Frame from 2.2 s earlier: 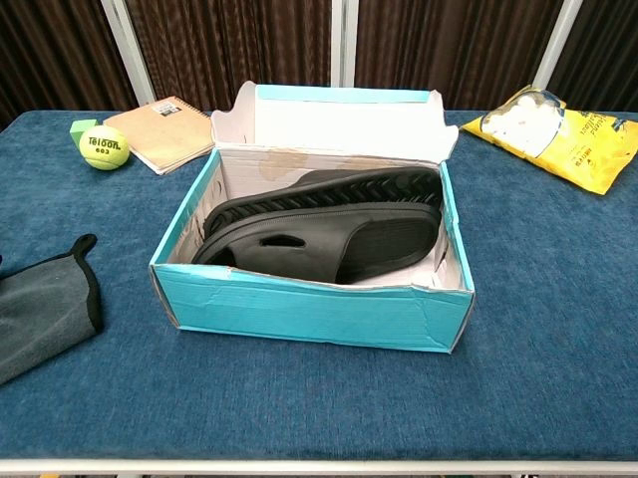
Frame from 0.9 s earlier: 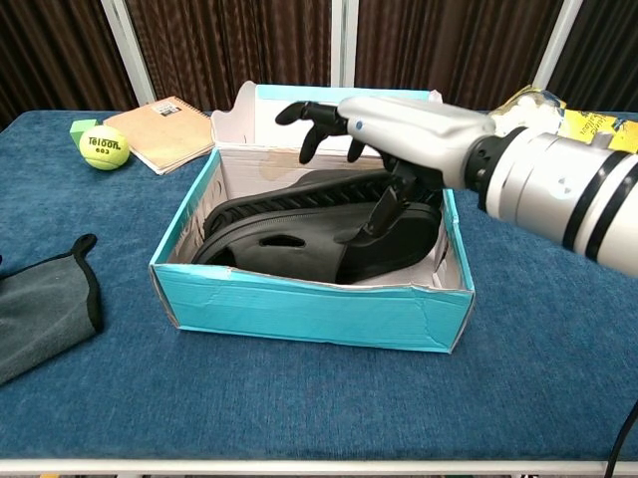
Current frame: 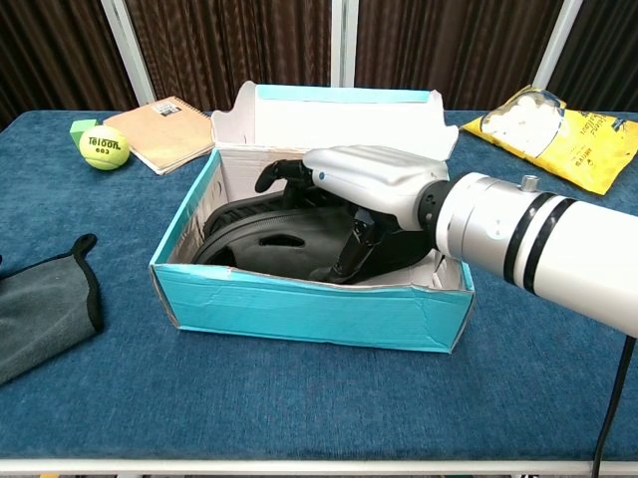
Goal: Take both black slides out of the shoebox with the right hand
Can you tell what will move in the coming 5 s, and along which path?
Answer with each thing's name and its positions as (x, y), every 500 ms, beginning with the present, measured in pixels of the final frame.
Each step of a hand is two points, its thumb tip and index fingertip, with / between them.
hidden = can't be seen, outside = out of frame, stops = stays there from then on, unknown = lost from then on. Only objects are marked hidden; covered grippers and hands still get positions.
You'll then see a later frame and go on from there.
black slide sandal: (319, 245) (319, 251) (321, 228) (322, 106) (334, 140) (343, 206) (331, 210) (404, 137) (543, 35) (609, 103) (574, 147)
black slide sandal: (325, 212) (325, 217) (335, 206) hidden hidden (357, 237) (349, 243) (343, 248) stops
turquoise shoebox: (319, 228) (321, 231) (328, 224) (330, 162) (339, 184) (351, 227) (341, 248) (331, 254) stops
right robot hand: (313, 276)/(258, 189) (308, 278)/(269, 209) (309, 246)/(280, 182) (328, 127)/(305, 51) (335, 156)/(304, 88) (327, 215)/(294, 158) (316, 218)/(283, 159) (390, 139)/(364, 91) (522, 25)/(508, 0) (619, 85)/(622, 30) (588, 118)/(605, 68)

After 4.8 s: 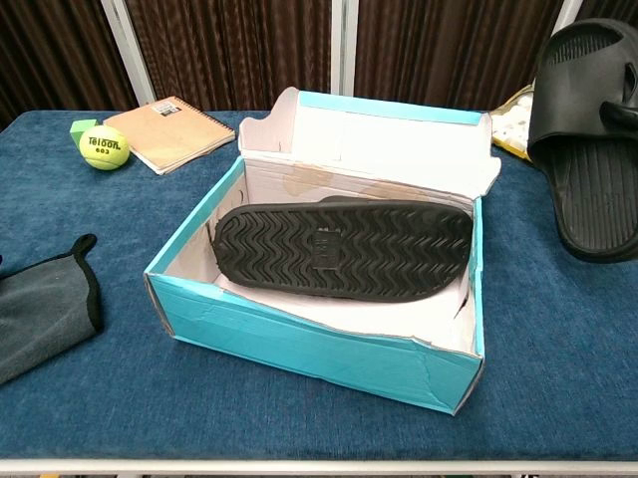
black slide sandal: (593, 137) (544, 162) (529, 185) stops
right robot hand: (602, 111)/(613, 60) (567, 129)/(592, 80) (507, 84)/(538, 0) (368, 143)/(360, 38) (295, 234)/(244, 117) (287, 251)/(245, 166) (289, 245)/(255, 189) (281, 243)/(249, 190) (275, 243)/(245, 194) (268, 247)/(243, 202) (267, 256)/(250, 219)

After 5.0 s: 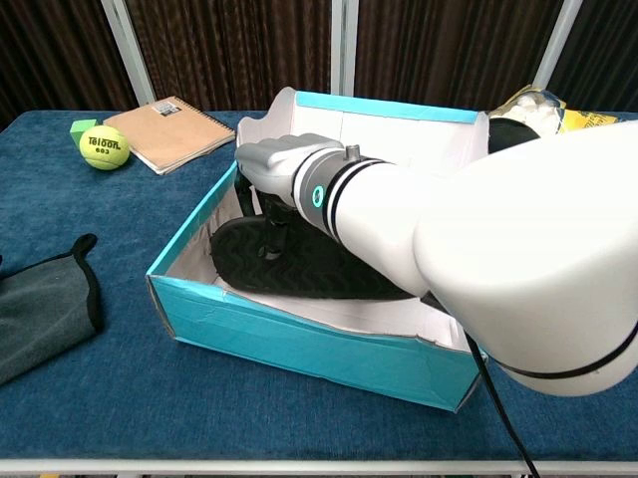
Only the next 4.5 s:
black slide sandal: (339, 255) (331, 224) (315, 142) (336, 34) (528, 49) (630, 137) (626, 184) (608, 205) (603, 224) (601, 231)
right robot hand: (267, 256)/(250, 219) (261, 232)/(247, 193) (255, 194)/(242, 147) outside outside (636, 143)/(619, 88) (616, 194)/(591, 149) (592, 195)/(573, 150) (613, 163)/(619, 107) outside

